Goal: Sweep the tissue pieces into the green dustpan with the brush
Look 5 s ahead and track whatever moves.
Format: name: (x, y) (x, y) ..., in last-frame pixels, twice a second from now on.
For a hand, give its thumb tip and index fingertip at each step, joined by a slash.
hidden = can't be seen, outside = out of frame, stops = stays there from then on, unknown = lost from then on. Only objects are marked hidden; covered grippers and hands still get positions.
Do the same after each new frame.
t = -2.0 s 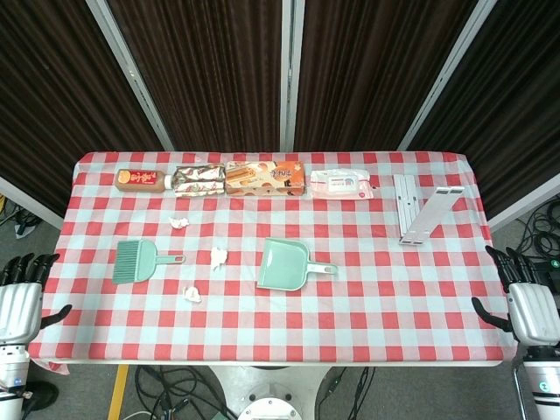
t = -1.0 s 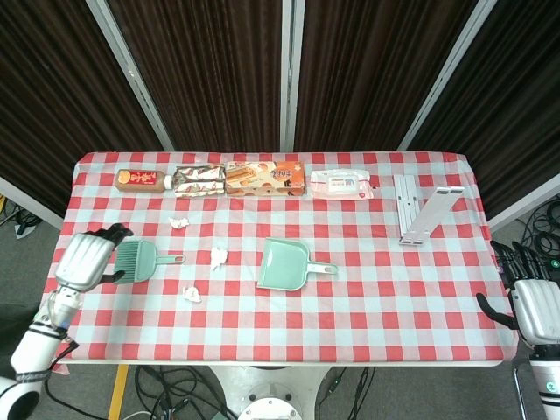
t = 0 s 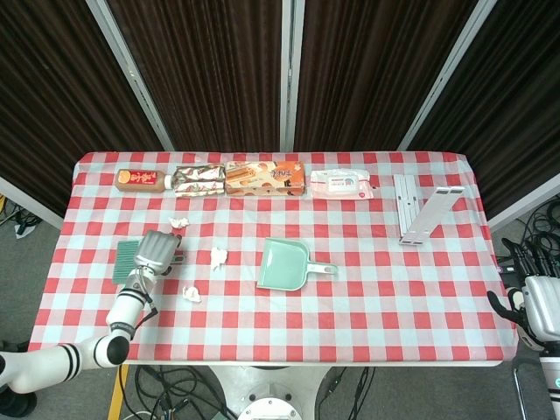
green hand brush: (144, 261) (144, 261) (144, 261) (146, 262) (146, 256) (143, 254) (139, 264) (141, 264) (141, 264) (142, 260) (141, 241)
green dustpan: (291, 265) (291, 265) (291, 265) (291, 265) (291, 265) (291, 265) (291, 265) (291, 265) (291, 265) (293, 262) (301, 250)
left robot hand: (170, 268)/(180, 240) (168, 268)/(176, 242) (166, 268)/(174, 244) (168, 266)/(176, 245) (166, 259)/(174, 237) (165, 251)/(168, 234) (161, 260)/(164, 243) (162, 262)/(165, 246) (162, 262)/(165, 246) (163, 258)/(166, 241) (159, 238)/(164, 221)
right robot hand: (488, 292)/(502, 239) (489, 292)/(504, 239) (491, 294)/(505, 241) (492, 296)/(506, 242) (475, 293)/(483, 243) (409, 290)/(397, 250) (344, 282)/(332, 256) (332, 276)/(322, 252) (324, 276)/(315, 254) (323, 271)/(316, 250) (333, 257)/(326, 237)

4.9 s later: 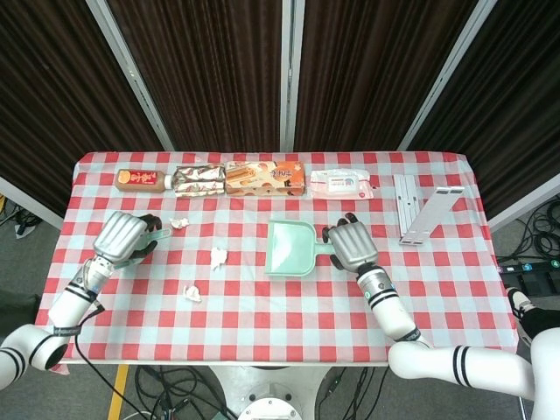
green hand brush: (137, 245) (156, 226) (188, 226) (208, 242) (193, 239) (183, 234) (210, 250) (213, 256) (193, 273) (188, 283) (218, 269)
green dustpan: (298, 249) (312, 255) (313, 255) (316, 256) (314, 261) (314, 260) (314, 260) (314, 260) stops
crumpled white tissue: (178, 223) (178, 223) hidden hidden hidden hidden hidden hidden hidden (214, 262) hidden
left robot hand: (156, 242)/(160, 226) (173, 221)/(178, 204) (204, 224)/(210, 207) (225, 240)/(233, 223) (209, 235)/(214, 218) (199, 228)/(203, 212) (227, 245)/(233, 228) (230, 251)/(234, 233) (207, 265)/(208, 248) (201, 275)/(200, 258) (231, 260)/(230, 244)
right robot hand: (332, 256)/(325, 236) (339, 262)/(333, 241) (341, 262)/(335, 241) (345, 265)/(339, 244) (345, 270)/(339, 250) (346, 270)/(340, 250) (346, 269)/(340, 249) (346, 269)/(340, 249) (346, 268)/(340, 249) (347, 268)/(341, 249) (343, 271)/(338, 252)

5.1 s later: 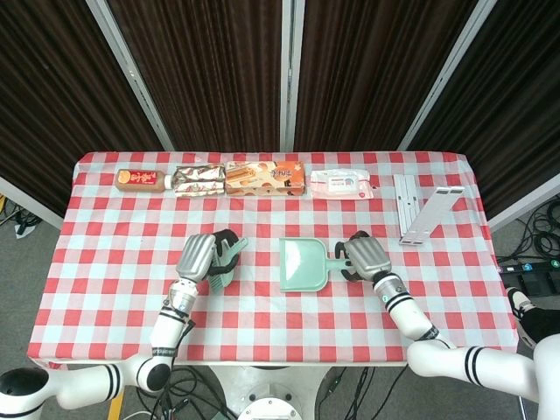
green hand brush: (225, 265) (215, 257) (203, 256) (212, 254) (215, 254) (234, 257) (256, 260) (250, 261) (247, 270) (264, 269) (264, 261)
green dustpan: (311, 264) (296, 269) (290, 271) (285, 270) (283, 265) (276, 264) stops
crumpled white tissue: hidden (221, 261) (221, 261) (222, 261) (223, 261) hidden hidden (266, 257) (264, 258) hidden hidden
crumpled white tissue: hidden (233, 258) (233, 258) (233, 258) (233, 258) hidden hidden (274, 256) (271, 257) hidden hidden
crumpled white tissue: hidden (226, 277) (226, 277) (226, 277) (226, 277) (234, 279) (245, 282) (252, 285) (251, 285) hidden (268, 284)
left robot hand: (238, 256)/(236, 240) (227, 247)/(224, 230) (216, 247)/(214, 230) (225, 245)/(223, 228) (227, 245)/(225, 228) (246, 248)/(246, 231) (270, 250)/(269, 233) (263, 251)/(262, 234) (261, 260)/(261, 244) (279, 259)/(279, 243) (281, 250)/(280, 234)
right robot hand: (342, 271)/(337, 253) (328, 274)/(323, 256) (322, 271)/(316, 254) (315, 267)/(310, 249) (314, 262)/(309, 245) (305, 260)/(301, 243) stops

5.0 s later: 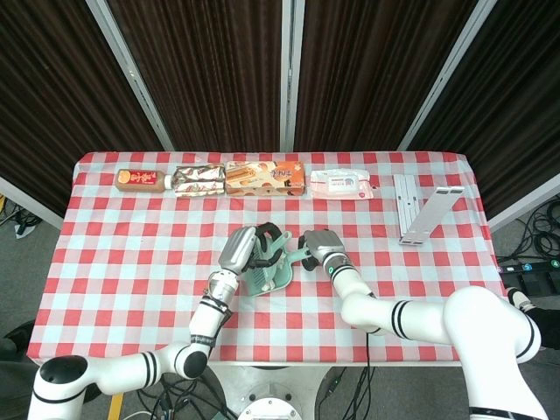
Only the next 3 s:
green hand brush: (264, 261) (255, 259) (238, 255) (200, 255) (197, 260) stops
left robot hand: (281, 250)/(280, 234) (266, 250)/(265, 234) (250, 246)/(249, 229) (215, 243)/(219, 225) (193, 251)/(200, 216) (128, 252)/(127, 209) (79, 289)/(69, 246)
right robot hand: (303, 262)/(300, 246) (308, 260)/(305, 243) (312, 270)/(304, 229) (347, 261)/(337, 214) (389, 263)/(380, 212) (429, 274)/(427, 224) (457, 297)/(464, 247)

